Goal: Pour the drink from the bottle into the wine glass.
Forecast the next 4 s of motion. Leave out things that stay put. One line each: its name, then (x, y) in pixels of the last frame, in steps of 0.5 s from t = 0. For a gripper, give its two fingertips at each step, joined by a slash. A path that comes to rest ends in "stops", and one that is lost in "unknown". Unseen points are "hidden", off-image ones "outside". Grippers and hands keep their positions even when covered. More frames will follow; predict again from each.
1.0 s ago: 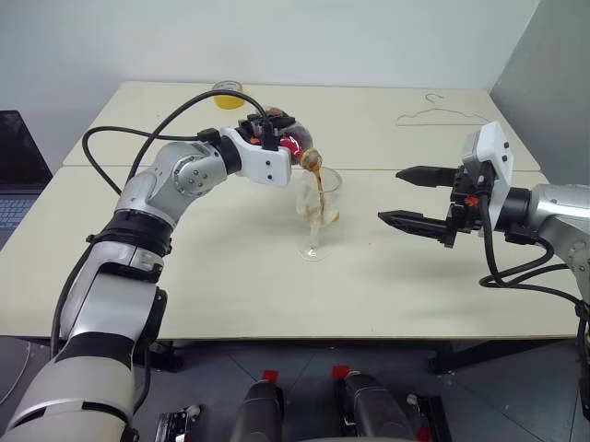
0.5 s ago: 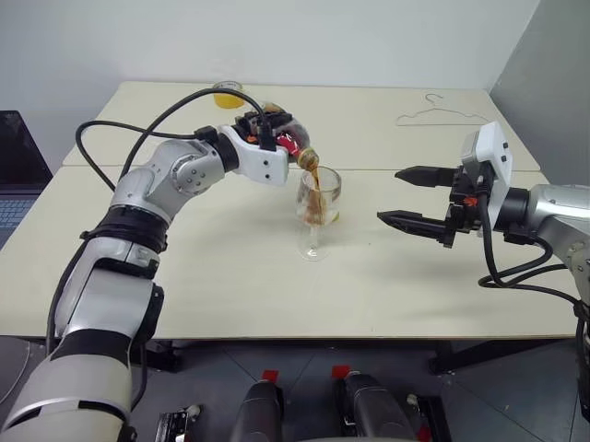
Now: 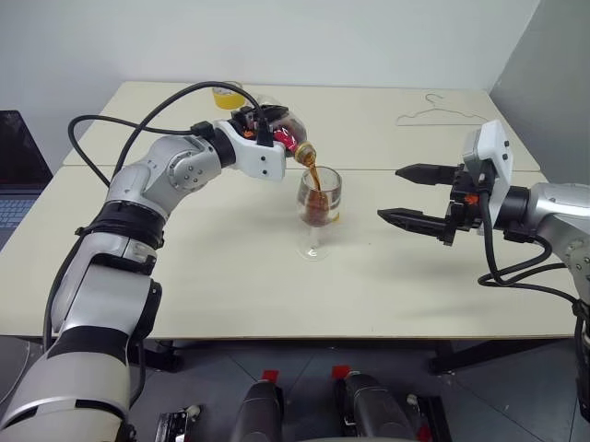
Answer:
cola bottle with red label: (281, 127) (253, 138) (218, 151) (174, 170) (158, 204) stops
left gripper: (289, 110)/(280, 139) (252, 124)/(259, 145) (206, 142)/(233, 154) (155, 167)/(193, 171) (139, 203)/(178, 205) (131, 204)/(189, 207) (123, 192)/(182, 196) (119, 180)/(176, 186) (118, 171)/(167, 184)
right gripper: (395, 172)/(377, 212) (386, 172)/(370, 212) (375, 172)/(362, 213) (367, 164)/(357, 206) (345, 153)/(338, 203) (342, 155)/(336, 205) (342, 156)/(337, 206) (344, 155)/(340, 206) (358, 150)/(351, 198)

